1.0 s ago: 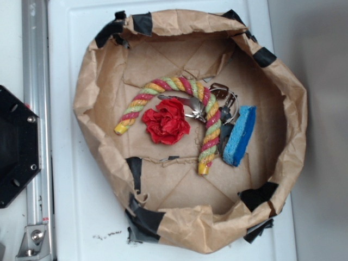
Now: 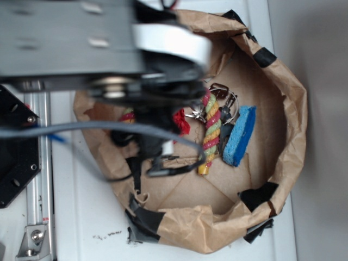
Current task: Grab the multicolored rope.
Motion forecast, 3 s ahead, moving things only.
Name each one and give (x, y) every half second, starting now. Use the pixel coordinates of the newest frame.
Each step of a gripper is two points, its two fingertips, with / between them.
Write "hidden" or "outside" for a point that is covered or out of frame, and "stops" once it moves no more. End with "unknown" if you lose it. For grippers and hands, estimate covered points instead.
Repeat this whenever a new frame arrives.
multicolored rope: (177, 111) (178, 111) (179, 110) (185, 111) (185, 115) (185, 119) (185, 121)
red crumpled paper: (166, 121) (167, 120) (176, 116) (156, 115) (151, 117) (148, 117) (145, 118)
blue sponge: (239, 135) (240, 135) (241, 136) (257, 136) (261, 136) stops
bunch of keys: (212, 110) (213, 110) (215, 110) (225, 113) stops
black robot gripper: (151, 136)/(162, 95) (171, 121)/(182, 80) (190, 109)/(206, 72) (190, 118)/(209, 79) (188, 117)/(204, 91) (189, 113)/(198, 99) (187, 114)/(196, 100)

